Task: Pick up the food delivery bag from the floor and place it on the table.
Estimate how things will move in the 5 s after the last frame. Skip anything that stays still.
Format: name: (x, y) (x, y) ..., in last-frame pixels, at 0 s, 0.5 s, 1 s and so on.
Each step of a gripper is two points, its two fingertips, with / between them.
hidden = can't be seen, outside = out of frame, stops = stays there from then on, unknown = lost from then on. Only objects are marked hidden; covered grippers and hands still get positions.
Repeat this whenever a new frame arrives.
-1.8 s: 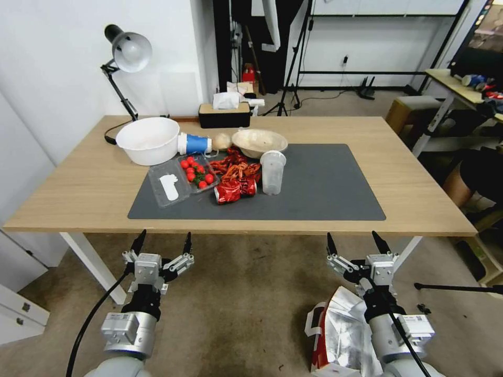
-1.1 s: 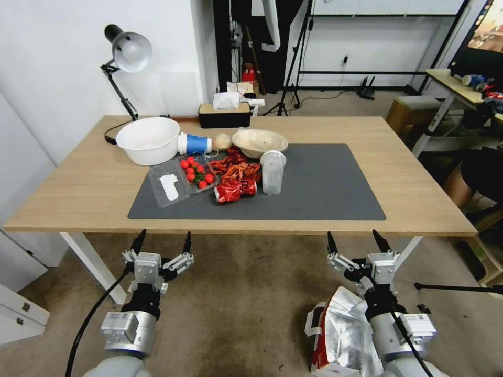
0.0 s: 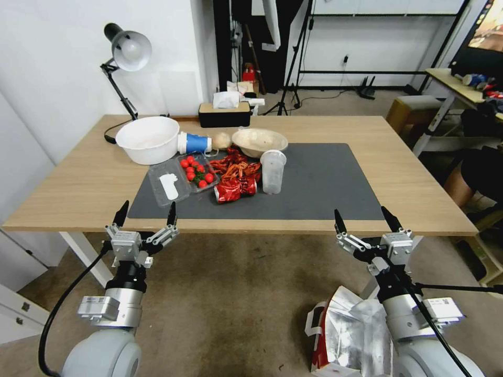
red and white delivery bag: (351, 336) (352, 335) (353, 333) (355, 332) (356, 330) (358, 329) (359, 327) (361, 326) (363, 324) (365, 323) (367, 321)
robot's left gripper: (130, 201)/(175, 202) (131, 202)/(175, 203) (132, 202)/(176, 204) (133, 203)/(177, 205) (135, 202)/(179, 205) (137, 204)/(181, 206) stops
robot's right gripper: (382, 208)/(337, 211) (383, 208)/(338, 210) (384, 207)/(338, 210) (385, 208)/(339, 210) (389, 206)/(343, 205) (390, 205)/(345, 204) (392, 205)/(346, 203) (391, 205)/(346, 204) (389, 206)/(345, 205) (393, 203)/(348, 202) (392, 202)/(346, 201)

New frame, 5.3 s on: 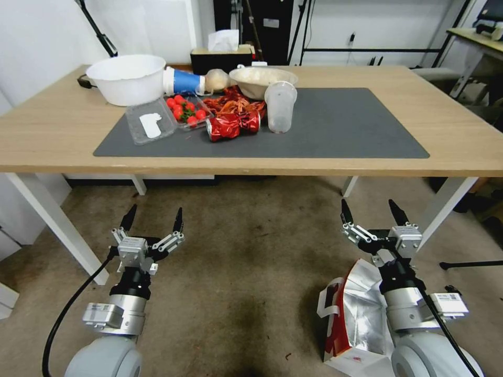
red and white delivery bag: (369, 320) (372, 319) (375, 318) (378, 317) (382, 316) (386, 315) (390, 314) (393, 313) stops
robot's right gripper: (390, 201)/(345, 200) (389, 202)/(344, 202) (390, 202)/(345, 202) (391, 198)/(345, 199) (390, 198)/(344, 198) (389, 197)/(344, 197) (390, 197)/(345, 197) (390, 198)/(345, 198) (403, 195)/(356, 196) (437, 203)/(388, 203) (460, 221)/(411, 220)

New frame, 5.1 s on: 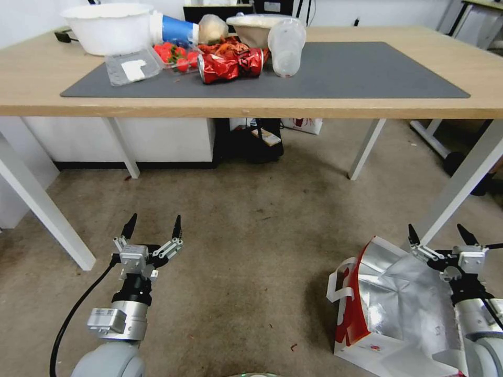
red and white delivery bag: (394, 313) (394, 313) (394, 313) (395, 313) (395, 313) (395, 312) (389, 308) (371, 301) (354, 301) (344, 303) (334, 301)
robot's left gripper: (138, 214)/(180, 216) (136, 217)/(177, 218) (134, 217)/(176, 218) (131, 215)/(173, 216) (129, 215)/(171, 215) (128, 216)/(171, 216) (128, 217)/(170, 216) (123, 217)/(165, 215) (120, 216)/(163, 213) stops
robot's right gripper: (459, 225)/(411, 225) (461, 244)/(416, 243) (468, 258)/(423, 257) (461, 267)/(420, 264) (447, 267)/(426, 266) (436, 268)/(436, 268) (428, 263)/(428, 263) (389, 231)/(389, 231) (367, 223)/(367, 223) (347, 224)/(347, 224) (340, 219)/(340, 219)

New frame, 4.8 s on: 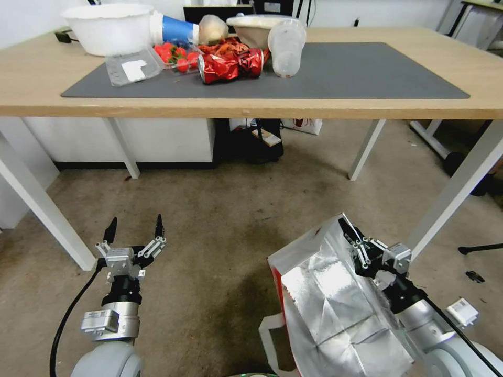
red and white delivery bag: (338, 304) (328, 296) (319, 289) (312, 283) (314, 285) (316, 287) (319, 289) (320, 291) (320, 292) stops
robot's right gripper: (342, 221)/(342, 221) (340, 215)/(340, 215) (338, 198)/(338, 198) (337, 181)/(337, 181) (341, 179)/(341, 179) (342, 183)/(342, 183) (343, 185)/(343, 185) (344, 186)/(344, 186) (345, 186)/(345, 186) (345, 189)/(345, 189) (344, 190)/(344, 190)

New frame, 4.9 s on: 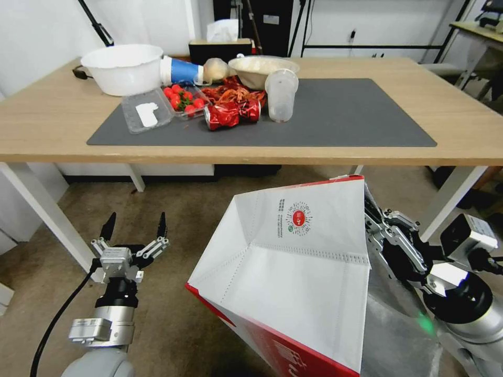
robot's left gripper: (117, 213)/(164, 213) (119, 212)/(166, 213) (119, 212)/(166, 212) (122, 212)/(169, 213) (124, 211)/(172, 213) (127, 212)/(173, 216) (130, 214)/(176, 218) (131, 214)/(177, 218) (132, 214)/(178, 219) stops
robot's right gripper: (344, 190)/(344, 190) (345, 192)/(345, 192) (344, 193)/(344, 193) (345, 193)/(345, 194) (345, 195)/(345, 195) (344, 195)/(343, 195) (341, 198)/(341, 198) (341, 200)/(341, 200) stops

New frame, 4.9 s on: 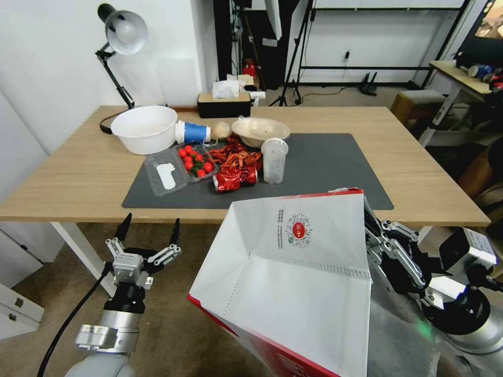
red and white delivery bag: (320, 306) (321, 306) (325, 299) (332, 259) (350, 220) (362, 183) (375, 159) (385, 144) (385, 138) (380, 136) (381, 135)
robot's left gripper: (134, 214)/(180, 219) (132, 210)/(179, 216) (123, 206)/(171, 211) (123, 206)/(171, 211) (130, 207)/(177, 213) (133, 209)/(179, 215) (136, 210)/(183, 217) (142, 212)/(188, 219) stops
robot's right gripper: (343, 203)/(343, 203) (343, 204)/(343, 204) (350, 193)/(350, 193) (370, 161)/(370, 161) (407, 109)/(407, 109) (438, 53)/(438, 53) (471, 8)/(471, 8) (485, 6)/(485, 6) (468, 35)/(468, 35) (453, 51)/(453, 51) (458, 65)/(458, 64)

